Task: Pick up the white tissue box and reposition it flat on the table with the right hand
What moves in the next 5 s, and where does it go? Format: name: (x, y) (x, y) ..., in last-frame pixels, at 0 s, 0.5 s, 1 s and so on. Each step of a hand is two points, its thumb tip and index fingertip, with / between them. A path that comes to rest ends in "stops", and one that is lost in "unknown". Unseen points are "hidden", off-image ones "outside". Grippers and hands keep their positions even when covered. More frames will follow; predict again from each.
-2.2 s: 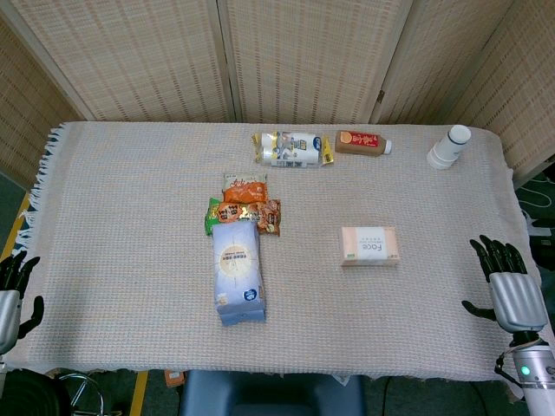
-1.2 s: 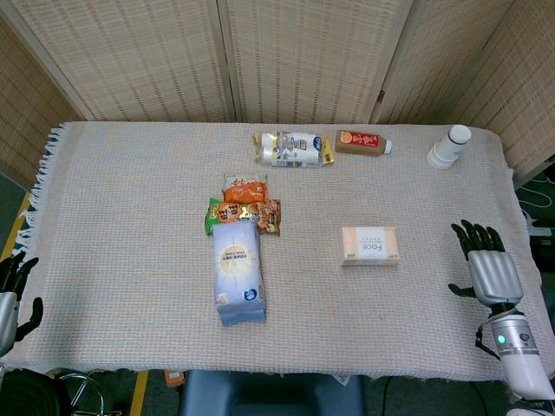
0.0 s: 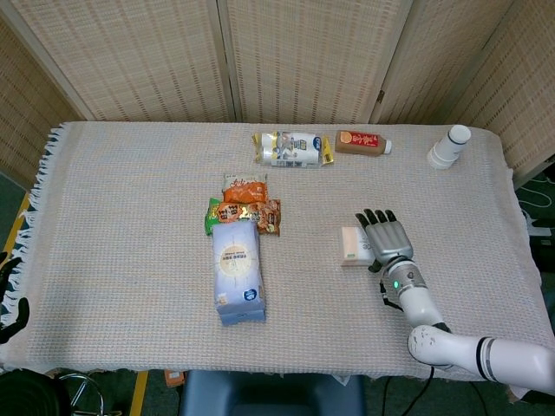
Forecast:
white and peach tissue box: (369, 246) (369, 246) (370, 248) (369, 247) (351, 239) (336, 232) (349, 239) (354, 244) (354, 246) (352, 250) (355, 250)
right robot hand: (369, 269)/(356, 214) (358, 269)/(344, 217) (356, 270)/(344, 225) (353, 267)/(344, 228) (340, 258)/(335, 218) (334, 253)/(334, 209) (351, 258)/(352, 214) (356, 259)/(361, 217) (356, 260)/(362, 219) (354, 263)/(359, 224) (355, 265)/(362, 222)

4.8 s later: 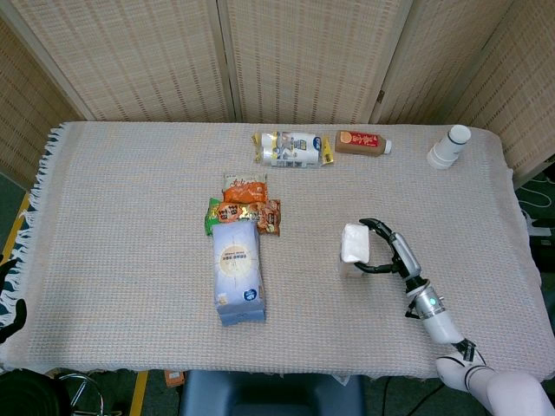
left robot hand: (21, 300)/(16, 260) (21, 300)/(16, 260) (21, 301)/(16, 260) (20, 301)/(15, 260) (17, 301)/(12, 261) (16, 300)/(10, 261) (14, 300)/(8, 262) stops
right robot hand: (355, 263)/(360, 221) (356, 268)/(364, 224) (359, 267)/(362, 219) (355, 269)/(361, 209) (347, 272)/(352, 206) (374, 265)/(377, 202) (359, 264)/(357, 204) (360, 266)/(357, 207) (359, 266)/(357, 209) (357, 263)/(354, 215) (356, 263)/(355, 220)

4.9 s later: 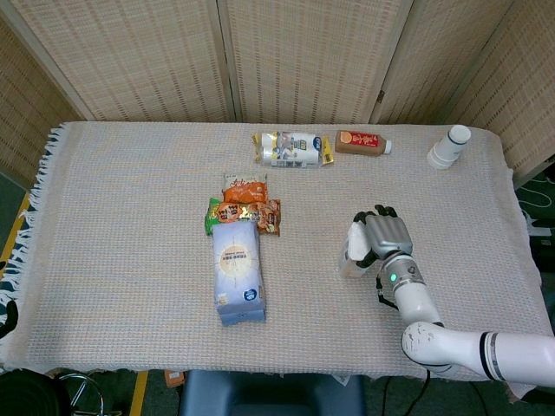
white and peach tissue box: (356, 250) (356, 250) (354, 242) (339, 232) (334, 230) (339, 241) (335, 247) (337, 251) (345, 256) (349, 258) (351, 258)
right robot hand: (356, 263)/(355, 219) (355, 263)/(355, 222) (354, 255)/(355, 214) (351, 246)/(353, 204) (353, 245)/(356, 205) (357, 257)/(360, 218) (354, 264)/(355, 226) (358, 268)/(359, 231) (365, 272)/(366, 237) (369, 274)/(369, 239) (370, 276)/(370, 241)

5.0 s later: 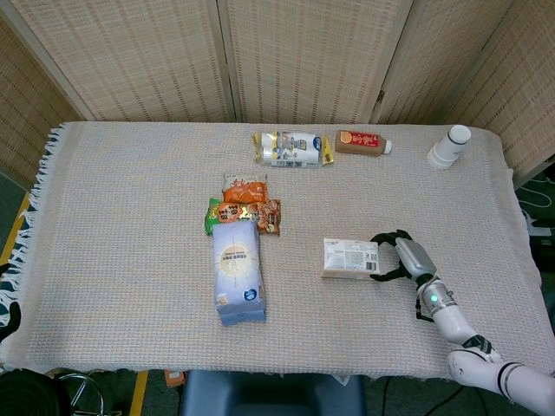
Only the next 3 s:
left robot hand: (15, 303)/(9, 264) (14, 303)/(8, 264) (15, 303)/(9, 265) (15, 303)/(10, 265) (15, 302)/(11, 264) (20, 298)/(16, 260) (24, 296)/(22, 257)
right robot hand: (370, 276)/(370, 241) (373, 277)/(373, 237) (377, 280)/(378, 232) (388, 285)/(391, 229) (415, 292)/(421, 228) (464, 300)/(481, 239) (471, 301)/(496, 240)

